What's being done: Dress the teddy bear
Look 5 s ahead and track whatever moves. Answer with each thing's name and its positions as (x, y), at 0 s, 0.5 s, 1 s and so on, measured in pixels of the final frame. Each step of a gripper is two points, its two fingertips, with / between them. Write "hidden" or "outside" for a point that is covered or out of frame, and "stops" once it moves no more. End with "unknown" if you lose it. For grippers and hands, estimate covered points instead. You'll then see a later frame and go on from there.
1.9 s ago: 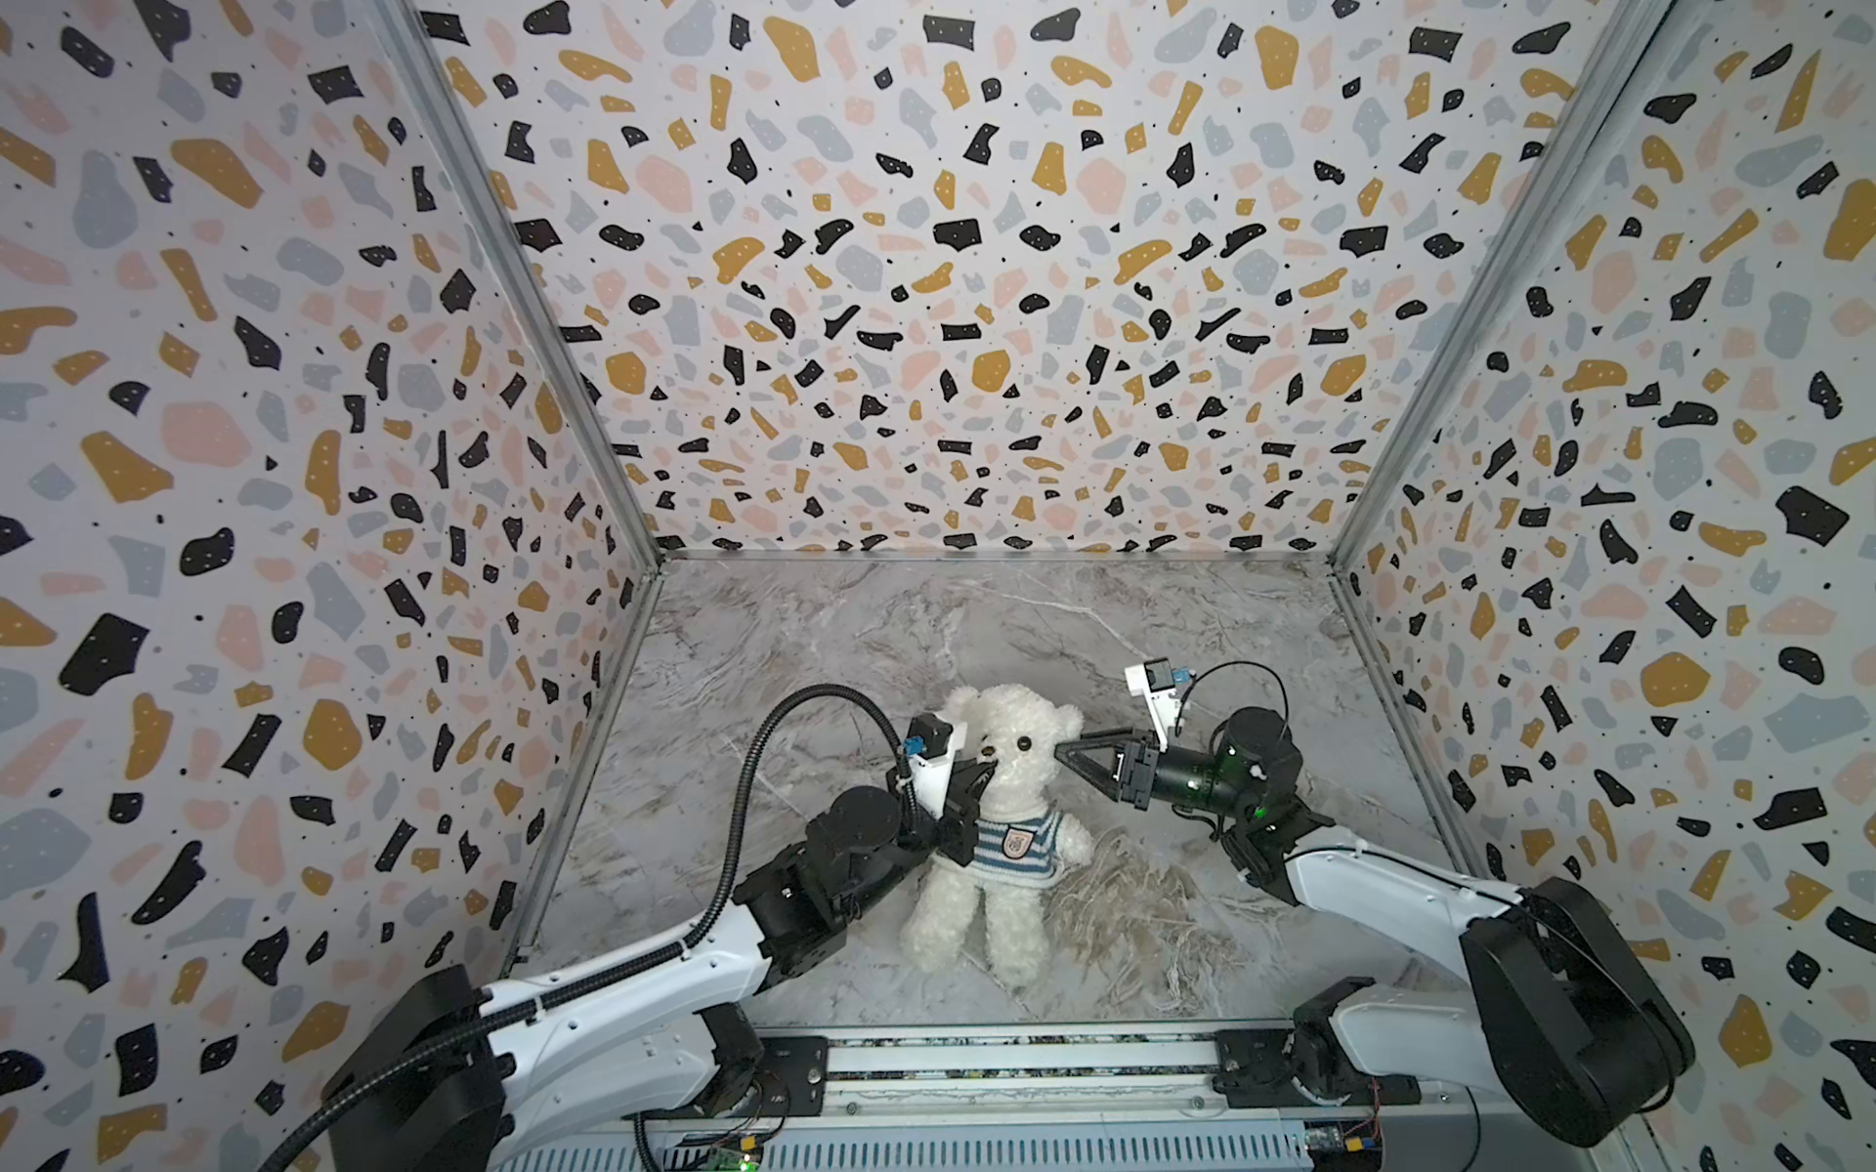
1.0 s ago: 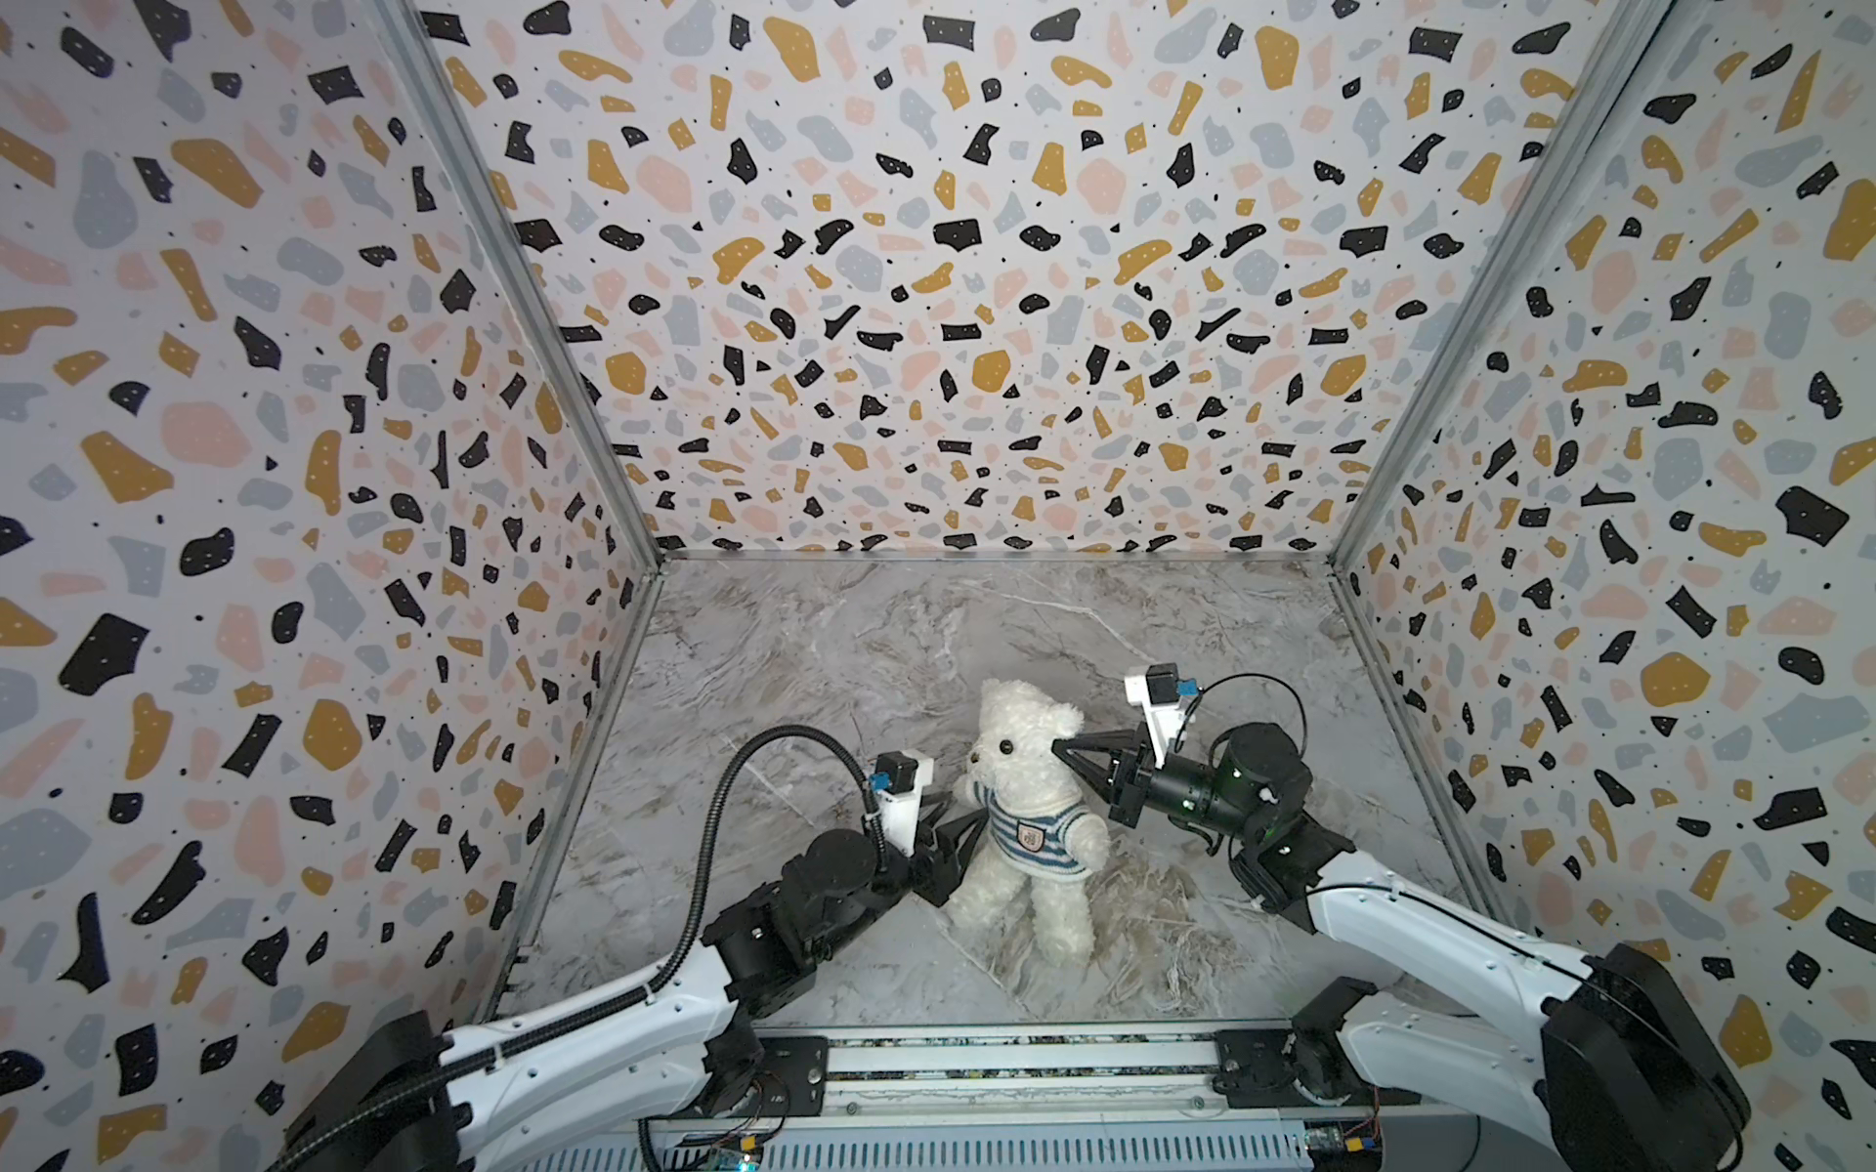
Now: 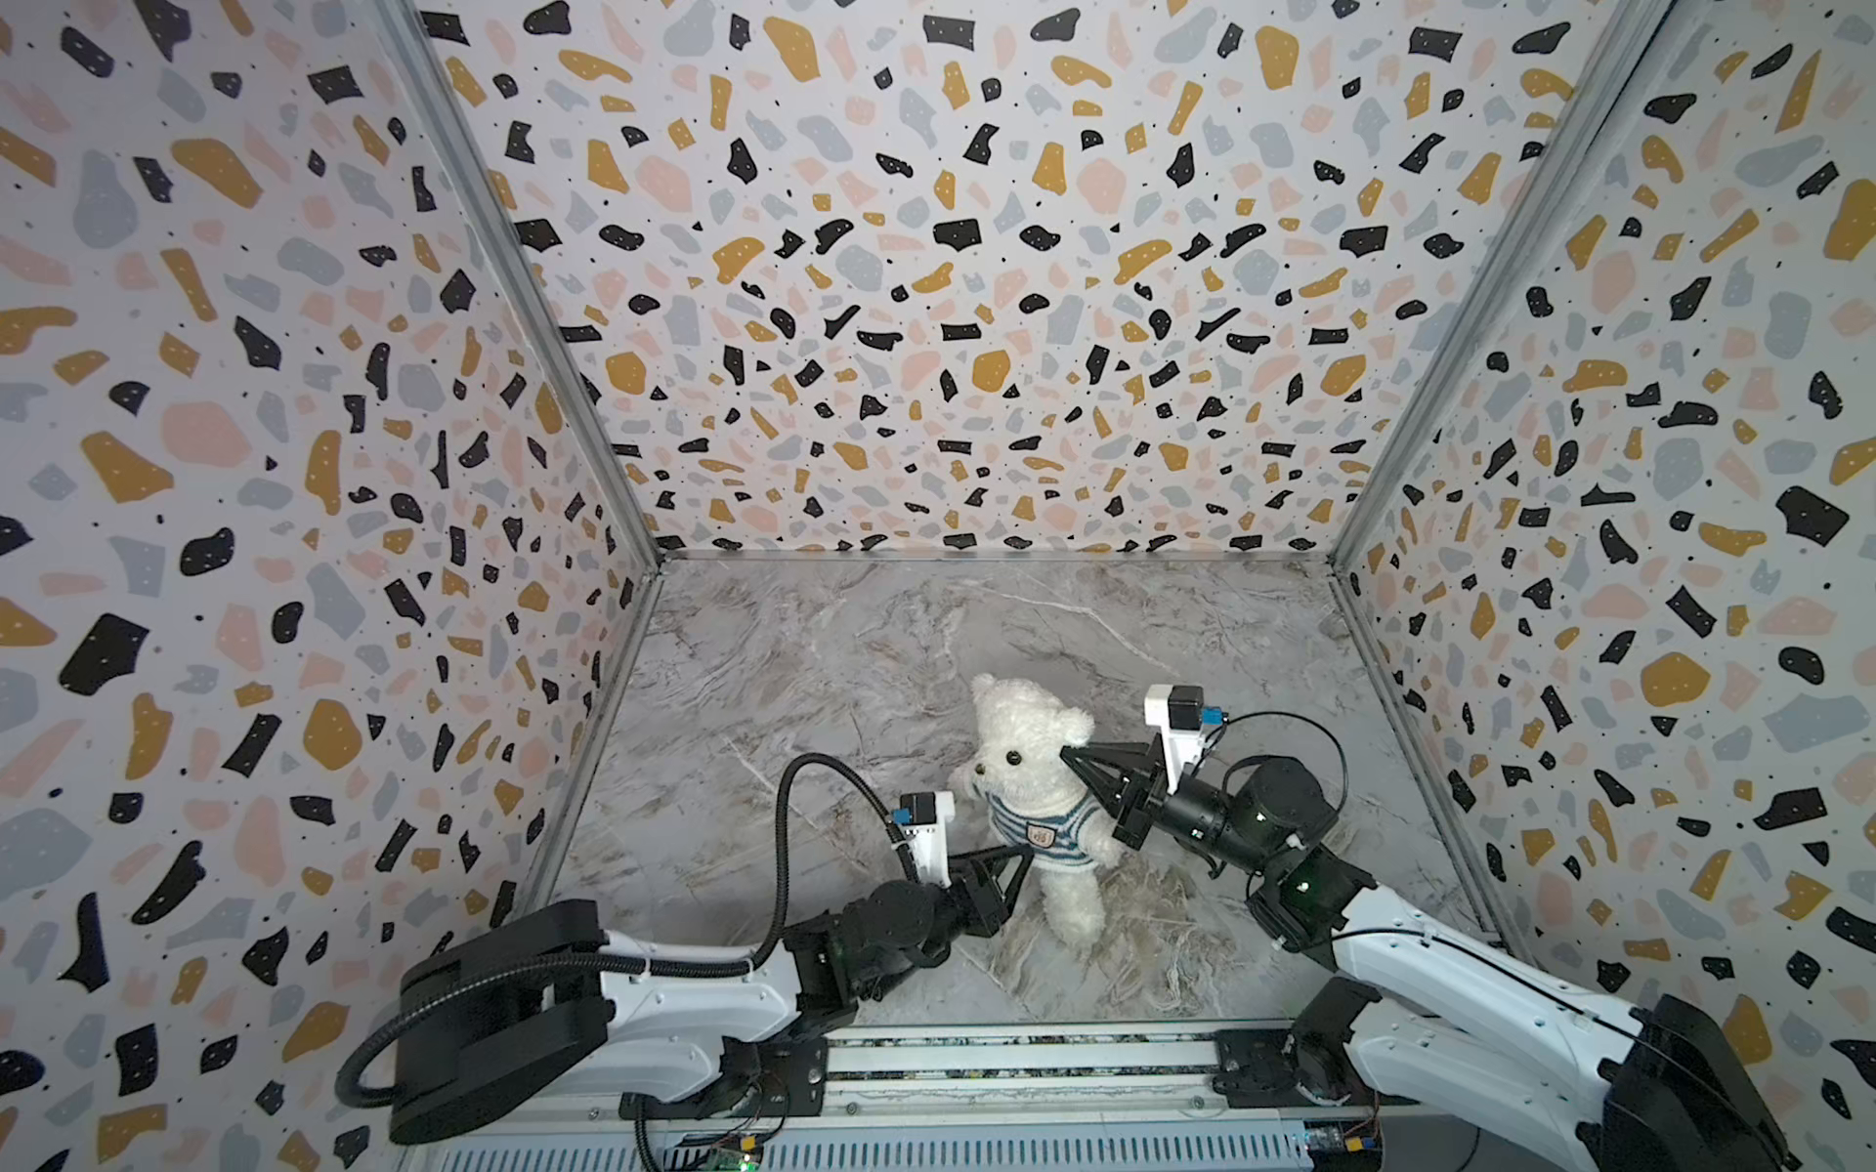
white teddy bear: (1035, 809) (1041, 806) (1045, 804) (1049, 803) (1052, 803) (1061, 803) (1067, 808) (1073, 813) (1077, 816) (1072, 822) (1055, 832)
blue striped shirt: (1041, 832) (1046, 832) (1051, 830) (1054, 830) (1058, 832) (1064, 835) (1070, 840) (1076, 845) stops
robot's left gripper: (1009, 851)/(1030, 851) (1019, 843)/(1039, 839) (1022, 852)/(1041, 847) (1036, 849)/(1036, 849) (1018, 863)/(1018, 863) (1011, 852)/(1032, 854) (1023, 840)/(1056, 850) (1069, 854)/(1110, 869) (1090, 858)/(1136, 874) (1115, 858)/(1119, 859) (1072, 825)/(1072, 825)
robot's right gripper: (1067, 750)/(1067, 750) (1068, 753)/(1068, 753) (1071, 755)/(1072, 754) (1079, 759)/(1080, 759) (1089, 761)/(1089, 761) (1093, 759)/(1093, 759) (1099, 754)/(1099, 754) (1108, 755)/(1108, 755) (1119, 752)/(1119, 753) (1121, 754)/(1122, 754) (1121, 751)/(1143, 750)

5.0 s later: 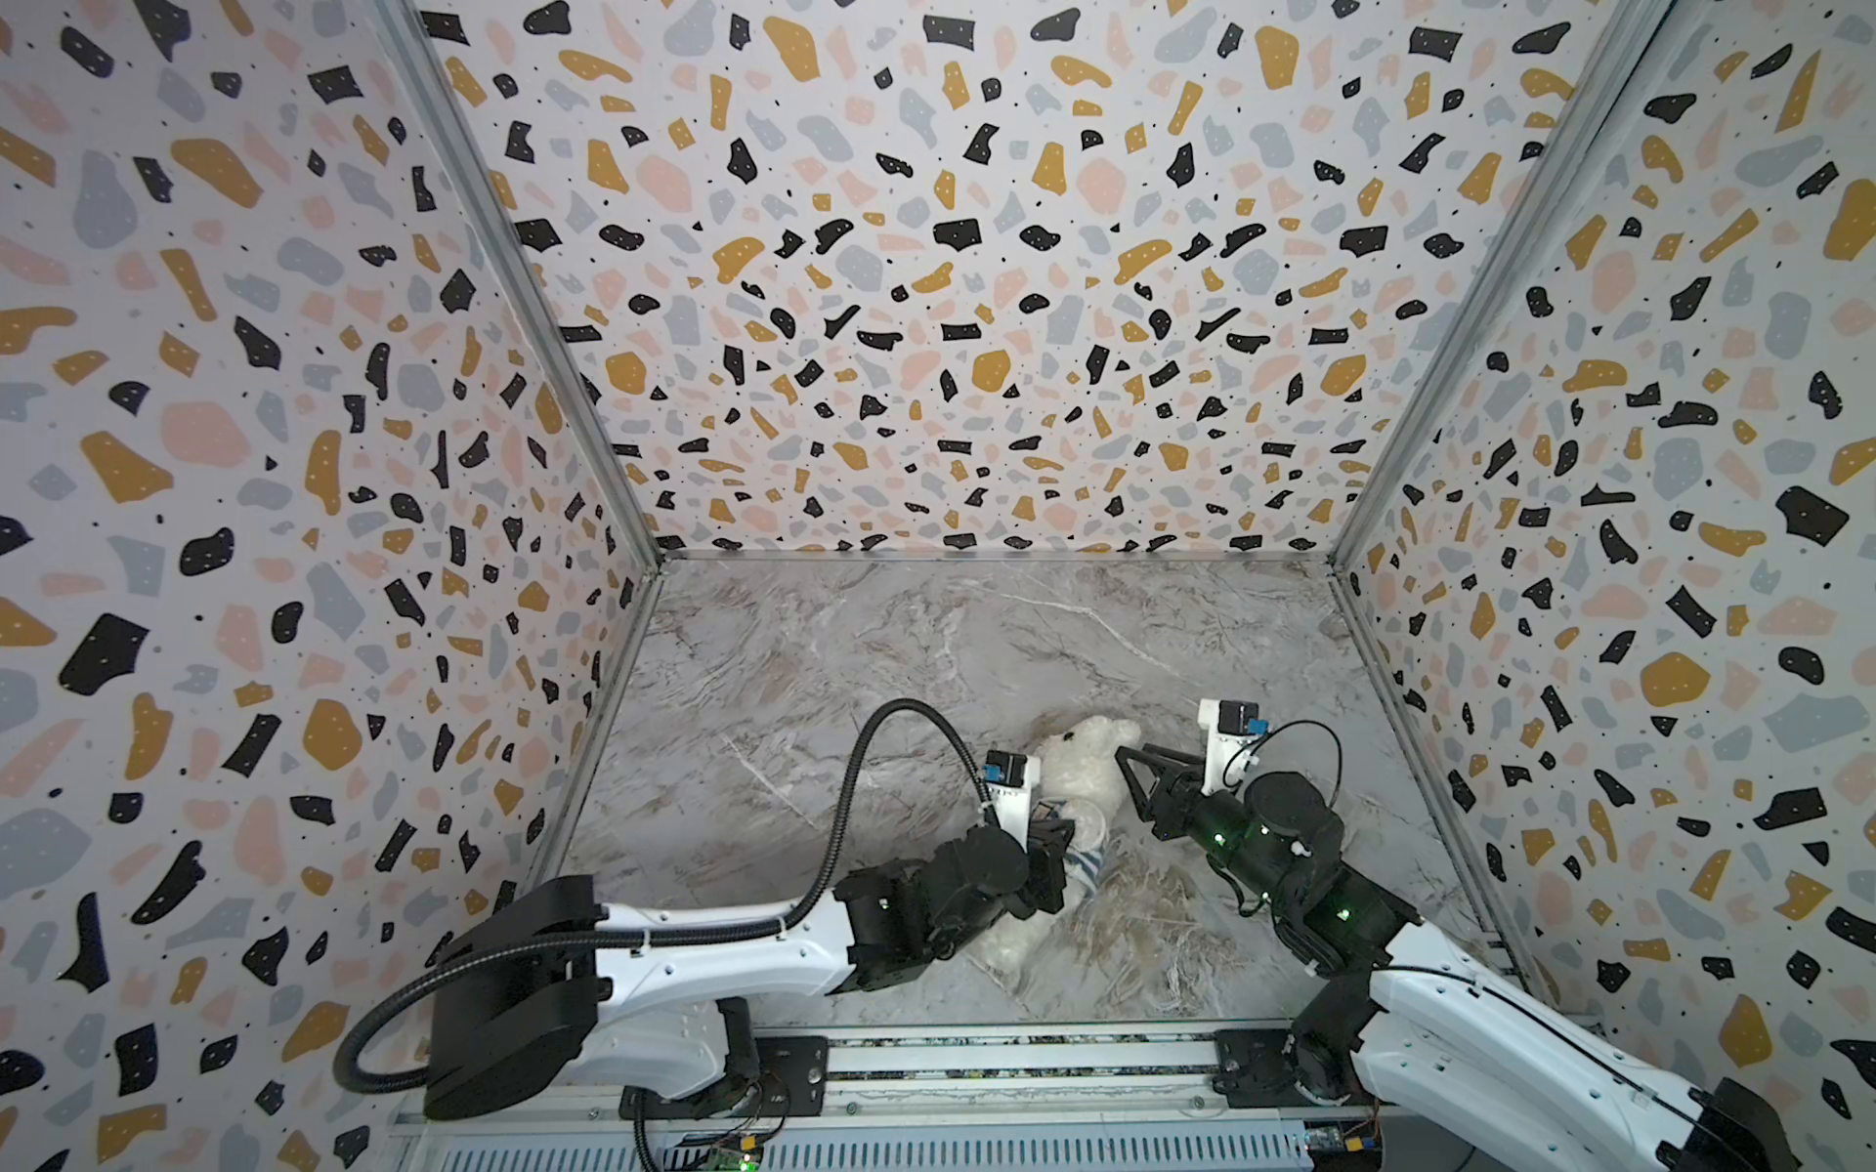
white teddy bear: (1055, 832) (1015, 818) (1001, 812) (995, 813) (987, 815) (987, 815) (985, 818) (981, 824) (976, 829) (967, 822) (947, 817)
blue striped shirt: (1067, 856) (1028, 818) (1016, 804) (1010, 805) (1002, 809) (1000, 807) (998, 808) (996, 813) (994, 817) (982, 811) (956, 800)
robot's left gripper: (1072, 825)/(1072, 825) (989, 793)/(989, 793) (981, 792)/(982, 792) (981, 793)/(981, 793) (965, 784)/(966, 784) (960, 785)/(960, 786) (958, 791)/(958, 791) (958, 791)/(958, 791) (956, 787)/(957, 787) (948, 778)/(948, 778) (914, 778)/(915, 778)
robot's right gripper: (1121, 751)/(1143, 750) (1100, 796)/(1122, 781) (1047, 843)/(1061, 820) (1032, 834)/(1033, 831) (1020, 860)/(1020, 860) (1029, 844)/(1045, 825) (1030, 849)/(1043, 832) (1022, 857)/(1026, 851) (1011, 871)/(1011, 871) (1008, 869)/(1019, 851) (1047, 814)/(1073, 789)

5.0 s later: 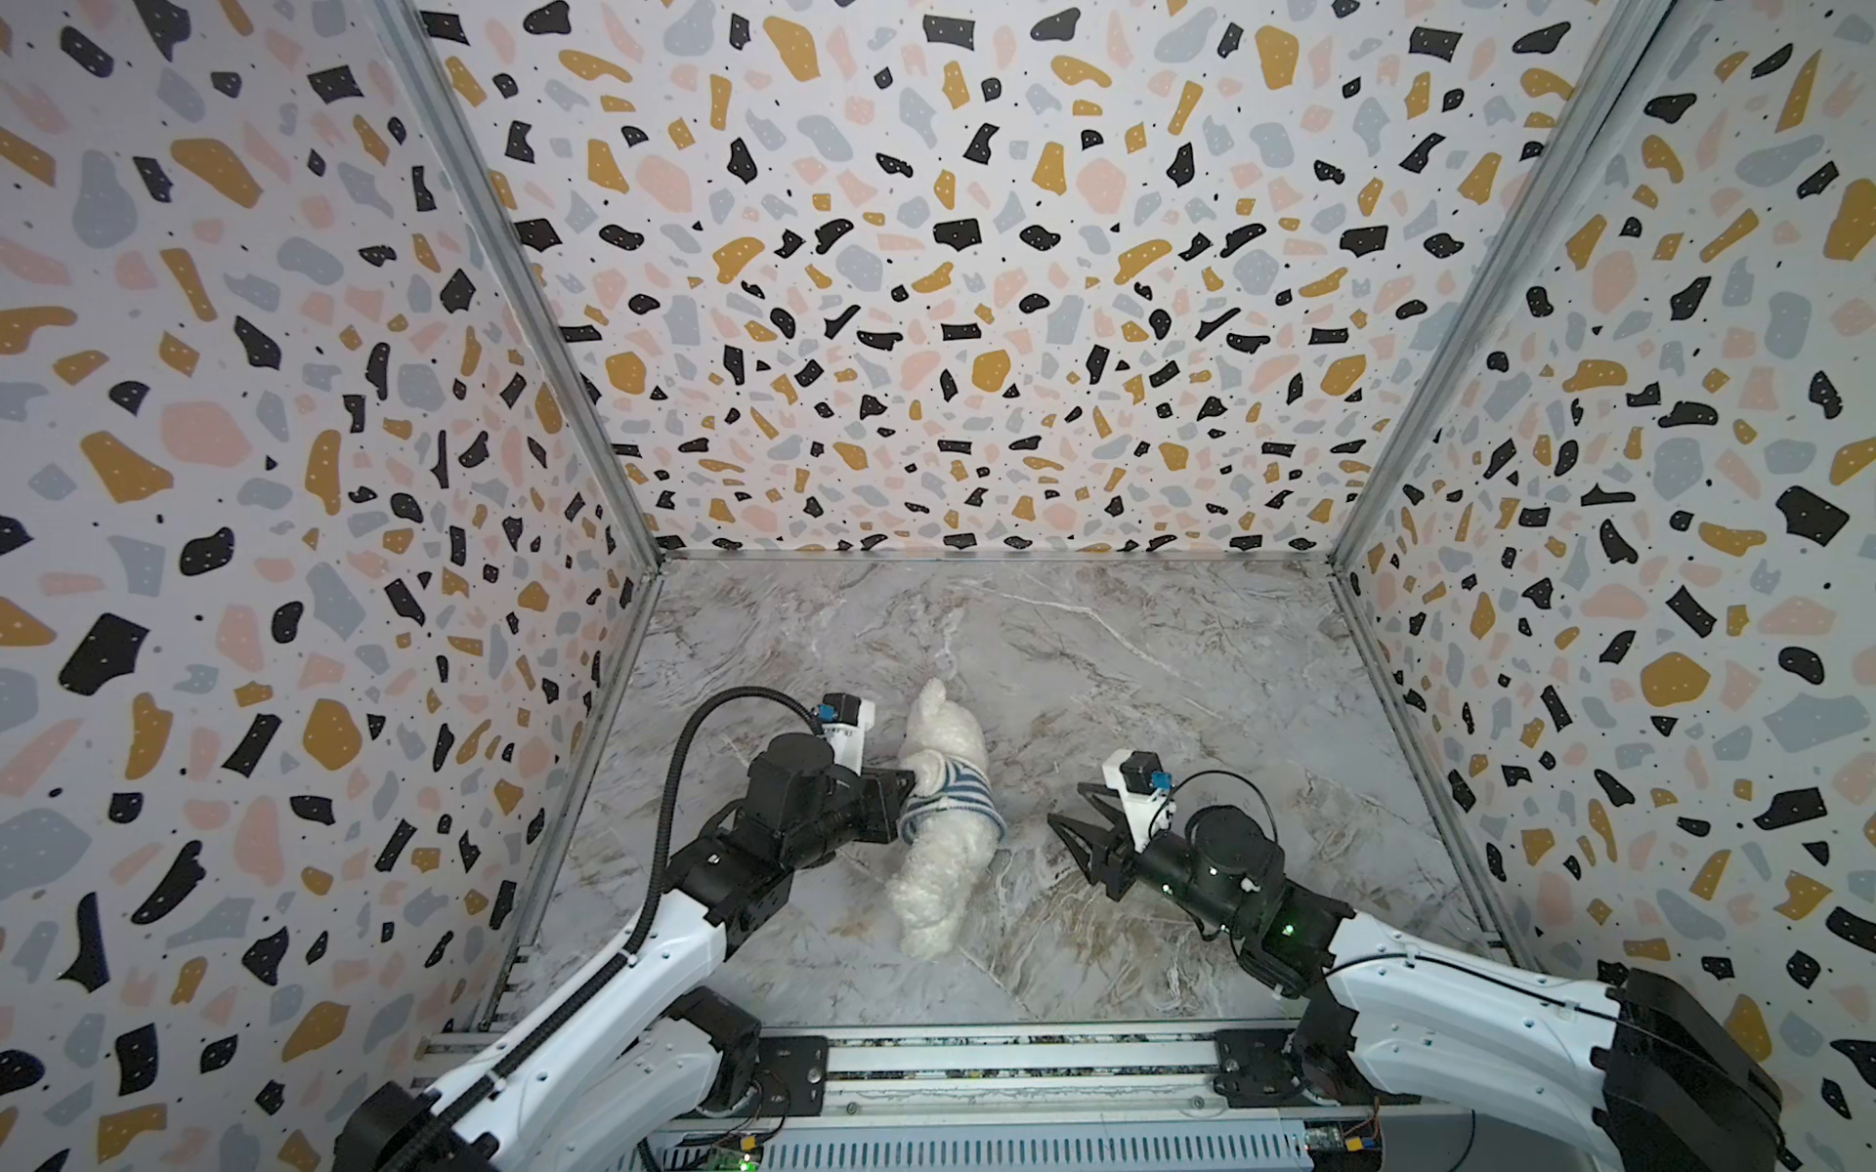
robot's left gripper: (912, 778)/(912, 778) (892, 766)/(892, 766) (939, 791)/(939, 791) (969, 792)/(974, 792) (949, 785)/(993, 787) (856, 736)/(927, 728) (714, 747)/(792, 714) (668, 780)/(748, 744) (655, 819)/(733, 777) (667, 793)/(744, 756) (667, 765)/(744, 733)
robot's right gripper: (1051, 813)/(1079, 788) (1087, 798)/(1120, 778) (1105, 789)/(1140, 770) (1124, 782)/(1165, 766) (1158, 769)/(1210, 759) (1212, 746)/(1288, 752) (1258, 749)/(1335, 762) (1251, 761)/(1324, 771) (1254, 766)/(1324, 777) (1251, 744)/(1319, 755) (1231, 723)/(1303, 728)

